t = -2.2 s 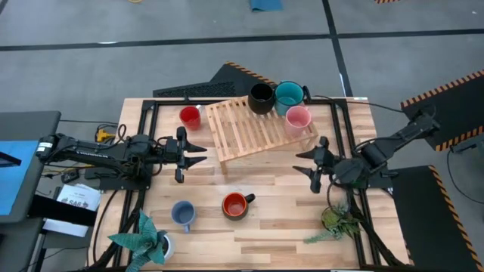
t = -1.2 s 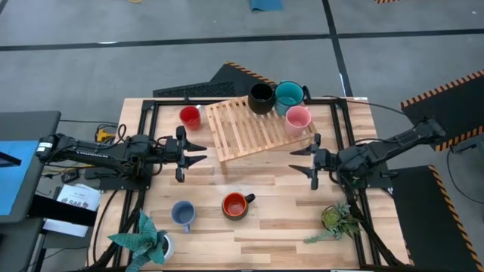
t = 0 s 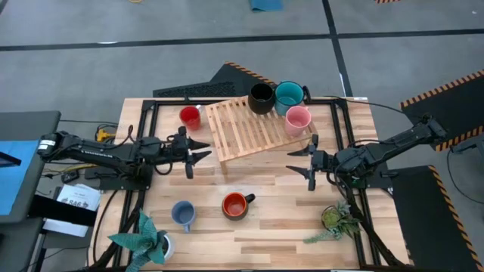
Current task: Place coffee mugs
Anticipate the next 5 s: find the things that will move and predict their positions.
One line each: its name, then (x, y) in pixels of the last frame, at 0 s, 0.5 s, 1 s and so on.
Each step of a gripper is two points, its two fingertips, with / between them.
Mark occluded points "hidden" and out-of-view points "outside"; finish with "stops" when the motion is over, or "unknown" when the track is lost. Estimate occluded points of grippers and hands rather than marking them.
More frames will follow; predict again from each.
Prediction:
red mug with white handle: (191, 117) (191, 118) (192, 118) (189, 118) (186, 115) (203, 101) (229, 110) (233, 106) stops
robot's left gripper: (210, 144)/(212, 150) (187, 114)/(191, 117) (196, 114)/(199, 116) (194, 117)/(198, 120) (190, 117)/(190, 117) (210, 104)/(210, 104) (233, 113)/(233, 113) (239, 113)/(239, 113) (241, 109)/(243, 111) (241, 103)/(244, 108) (240, 100)/(243, 107)

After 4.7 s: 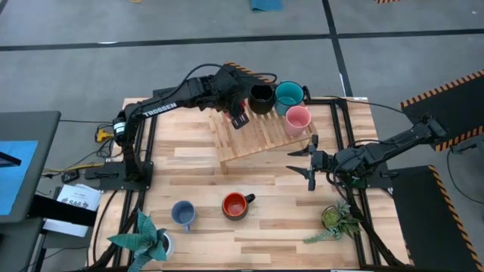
robot's left gripper: (240, 102)/(243, 108) (240, 95)/(244, 101) (246, 100)/(250, 108) (233, 113)/(236, 121) (204, 146)/(205, 155) (199, 146)/(199, 154) stops
robot's right gripper: (287, 166)/(288, 155) (287, 166)/(288, 155) (287, 167)/(288, 155) (287, 167)/(288, 156) (287, 167)/(288, 155) (287, 167)/(288, 155) (279, 176)/(280, 164) (254, 189)/(254, 178) (241, 206)/(240, 195) (236, 203)/(237, 192) (235, 206)/(235, 195)

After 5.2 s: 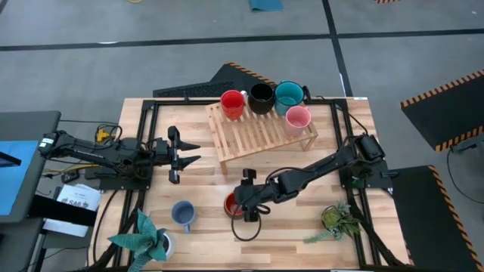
black mug with orange interior: (237, 206) (239, 205) (241, 205) (249, 207) (254, 157) (262, 131) (264, 127) stops
robot's right gripper: (234, 202)/(235, 191) (240, 199)/(241, 188) (240, 195)/(240, 191) (246, 198)/(246, 197) (259, 143)/(259, 141) (266, 116)/(266, 115) (267, 114)/(267, 112) (267, 113)/(268, 110) (264, 112)/(267, 107) (272, 127)/(277, 115) (287, 161)/(291, 149)

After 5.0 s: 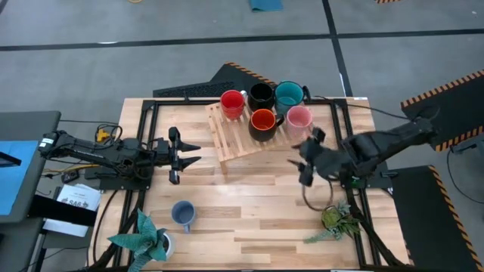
light blue mug: (183, 215) (183, 215) (183, 215) (183, 215) (183, 215) (183, 215) (183, 215) (190, 204) (202, 187) (218, 159) (230, 138)
robot's left gripper: (200, 148)/(201, 156) (200, 147)/(201, 156) (200, 148)/(201, 156) (207, 168)/(206, 177) (198, 195)/(196, 203) (190, 201)/(189, 209) (189, 200)/(188, 208) (187, 200)/(186, 207) (190, 193)/(190, 193) (220, 141)/(220, 141) (234, 124)/(234, 124)
robot's right gripper: (288, 159)/(292, 146) (277, 168)/(280, 155) stops

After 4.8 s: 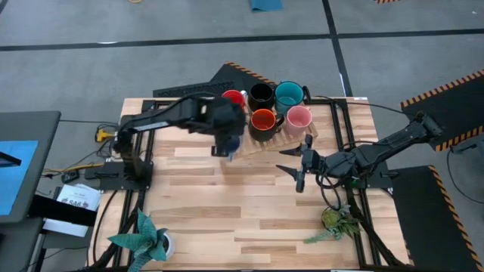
light blue mug: (229, 141) (231, 134) (234, 128) stops
robot's left gripper: (232, 129)/(232, 129) (233, 119)/(233, 120) (241, 111)/(241, 118) (237, 113)/(237, 126) (226, 129)/(228, 143) (211, 150)/(212, 162) (208, 151)/(209, 164) (208, 150)/(209, 163) (208, 151)/(209, 163) (204, 148)/(205, 159) (194, 158)/(194, 158)

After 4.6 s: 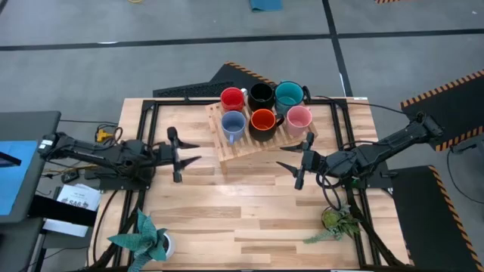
robot's left gripper: (200, 146)/(202, 156) (194, 159)/(194, 159) (191, 160)/(191, 160) (190, 173)/(190, 173) stops
robot's right gripper: (277, 162)/(280, 148) (277, 162)/(280, 148) (277, 162)/(280, 149) (277, 162)/(280, 149) (283, 156)/(285, 149) (301, 153)/(301, 153) (296, 161)/(296, 161) (296, 161)/(296, 161) (303, 160)/(303, 160) (302, 163)/(302, 163) (302, 167)/(302, 165)

